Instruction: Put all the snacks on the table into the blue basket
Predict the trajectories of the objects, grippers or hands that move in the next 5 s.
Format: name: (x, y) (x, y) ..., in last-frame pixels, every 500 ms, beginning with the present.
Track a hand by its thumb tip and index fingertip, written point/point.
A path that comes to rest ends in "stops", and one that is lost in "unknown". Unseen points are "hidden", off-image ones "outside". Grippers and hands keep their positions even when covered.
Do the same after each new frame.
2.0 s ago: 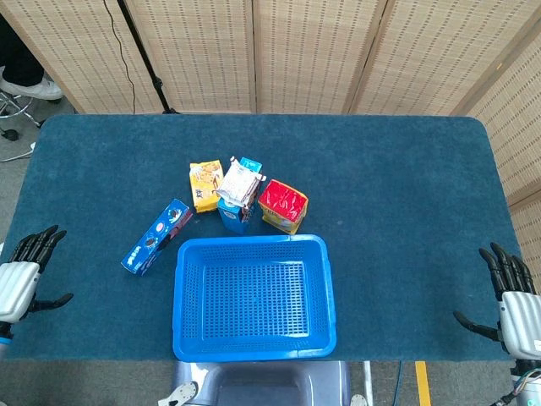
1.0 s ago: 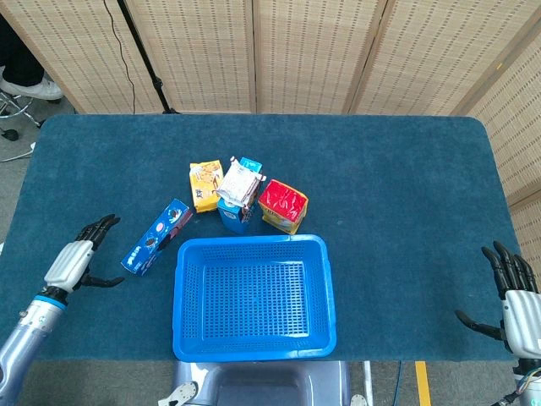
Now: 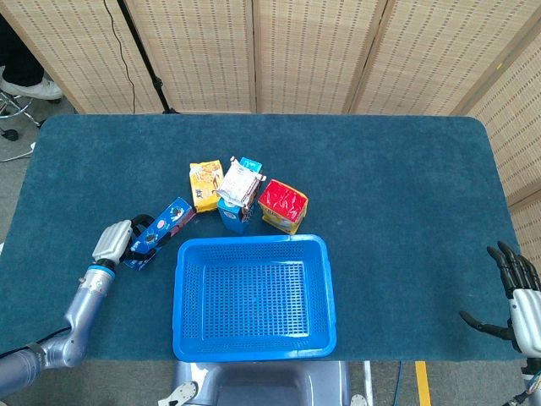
long blue Oreo box: (159, 233) (144, 217) (195, 281) (245, 324) (252, 325) stops
small white snack packet: (239, 183) (239, 183) (239, 183) (239, 183) (239, 183) (239, 183) (239, 183) (240, 183) (247, 184) (237, 191) (242, 233)
left robot hand: (155, 251)/(155, 221) (138, 238)/(136, 205) (178, 299)/(193, 266) (224, 337)/(247, 307) (233, 342)/(268, 293) (212, 289)/(234, 228) (216, 239)/(234, 176) (227, 210)/(250, 151) (239, 207)/(260, 155) (232, 205)/(244, 169) (230, 246)/(252, 207)
right robot hand: (460, 312)/(487, 248) (454, 315)/(478, 250) (453, 316)/(477, 250) (456, 313)/(480, 249) (456, 314)/(480, 249) (451, 316)/(473, 251) (449, 313)/(469, 249) (452, 308)/(473, 246) (458, 305)/(481, 244) (456, 306)/(478, 244) (452, 308)/(473, 246)

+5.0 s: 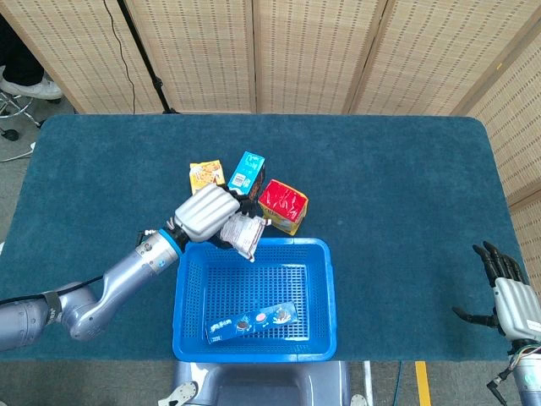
small white snack packet: (242, 233) (234, 291) (229, 290) stops
red and yellow Lipo bag: (283, 206) (283, 206) (283, 206) (283, 206) (283, 206) (282, 206) (283, 206) (295, 199) (294, 243) (286, 282) (265, 277)
left robot hand: (230, 246)/(252, 207) (215, 296)/(254, 247) (148, 260)/(166, 201) (92, 249)/(89, 185) (70, 253)/(57, 187) (65, 252)/(49, 187) (60, 250)/(42, 184) (64, 253)/(49, 188) (75, 258)/(66, 195) (85, 255)/(76, 192) (148, 245)/(155, 178)
right robot hand: (452, 308)/(473, 246) (448, 303)/(467, 241) (420, 271)/(432, 204) (368, 255)/(365, 186) (314, 243)/(305, 176) (276, 228)/(274, 166) (270, 216)/(271, 158) (284, 204)/(287, 176) (289, 250)/(289, 219) (285, 294)/(265, 233) (363, 297)/(350, 230)

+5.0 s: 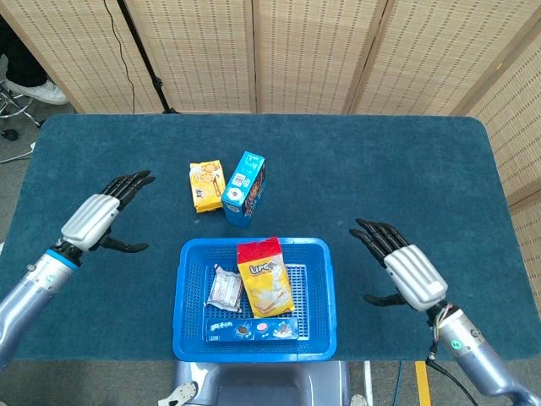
blue and brown cookie box: (243, 189) (243, 189) (243, 189) (245, 185) (250, 179) (249, 177) (249, 224) (246, 329) (240, 310) stops
left robot hand: (148, 245)/(155, 178) (200, 218)/(202, 150) (251, 215)/(245, 155) (258, 204)/(243, 149) (261, 195)/(243, 143) (249, 199)/(242, 140) (235, 250)/(253, 188) (212, 349)/(265, 302) (208, 290)/(252, 233) (195, 223)/(223, 177) (200, 203)/(219, 181)
right robot hand: (363, 297)/(350, 230) (413, 318)/(408, 253) (423, 321)/(422, 255) (426, 321)/(426, 254) (424, 321)/(424, 254) (420, 322)/(419, 256) (415, 323)/(412, 258) (413, 322)/(412, 257) (414, 321)/(411, 256) (413, 320)/(410, 255) (408, 318)/(405, 254)

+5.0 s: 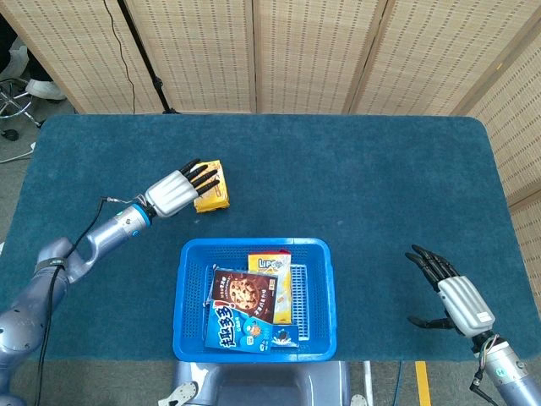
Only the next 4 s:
yellow cracker pack: (208, 186) (208, 186) (210, 182) (214, 191) (226, 239) (222, 266) (205, 268) (200, 270) (200, 271)
left robot hand: (200, 203)/(219, 181) (208, 206)/(231, 185) (211, 204)/(232, 184) (206, 217)/(234, 196) (210, 267)/(244, 247) (206, 295)/(239, 270) (192, 295)/(222, 264) (183, 292)/(216, 241) (157, 273)/(178, 214)

